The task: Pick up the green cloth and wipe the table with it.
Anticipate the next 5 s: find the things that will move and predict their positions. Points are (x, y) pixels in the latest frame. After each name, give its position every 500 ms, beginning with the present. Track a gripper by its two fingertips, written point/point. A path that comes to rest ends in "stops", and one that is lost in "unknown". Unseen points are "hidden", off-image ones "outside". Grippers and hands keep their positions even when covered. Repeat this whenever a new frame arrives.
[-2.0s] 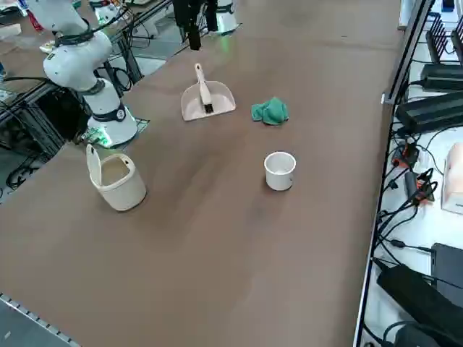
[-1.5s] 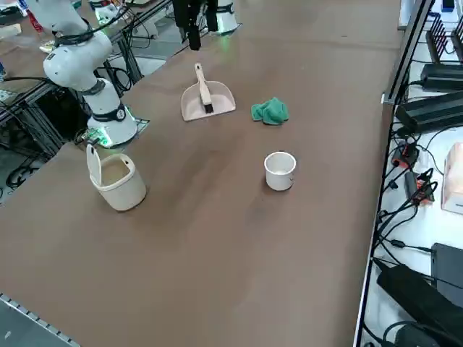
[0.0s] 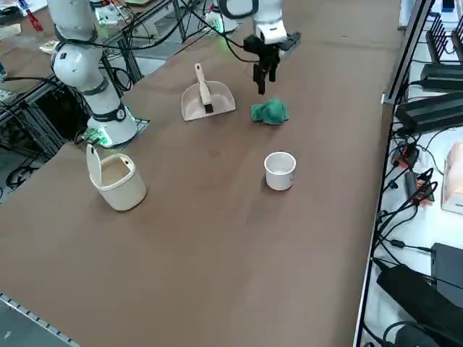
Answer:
green cloth: (271, 111) (271, 112) (270, 113) (270, 112) (255, 115) (235, 121) (216, 130) (202, 150) (211, 148) (228, 138) (235, 134)
gripper: (262, 94)/(273, 82) (268, 106)/(279, 95) (274, 117)/(285, 107) (275, 118)/(285, 109) (274, 113)/(275, 112) (250, 105)/(251, 104) (215, 129)/(217, 127) (201, 152)/(203, 150) (212, 156)/(214, 155) (234, 141)/(236, 140) (248, 133)/(249, 132)

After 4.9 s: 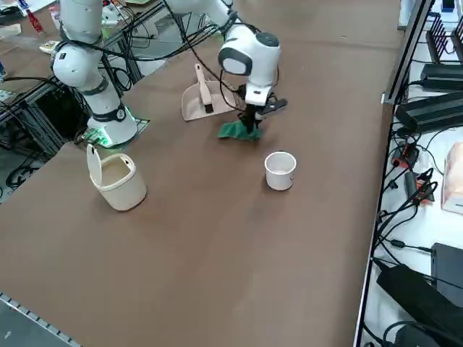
green cloth: (240, 131) (218, 144) (217, 144) (224, 138) (231, 133) (239, 128) (248, 124) (256, 119) stops
gripper: (250, 132)/(252, 132) (225, 149)/(227, 148) (199, 166)/(201, 165) (217, 147)/(219, 146) (239, 131)/(241, 130) (251, 125)/(253, 124) (264, 103)/(266, 102) (260, 109)/(267, 105) (260, 108)/(275, 98) (254, 91)/(269, 79) (246, 83)/(262, 68)

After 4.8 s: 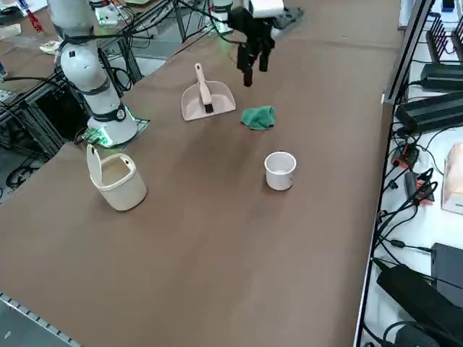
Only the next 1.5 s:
gripper: (247, 85)/(263, 71) (246, 80)/(263, 65) (236, 67)/(255, 50) (215, 61)/(235, 44)

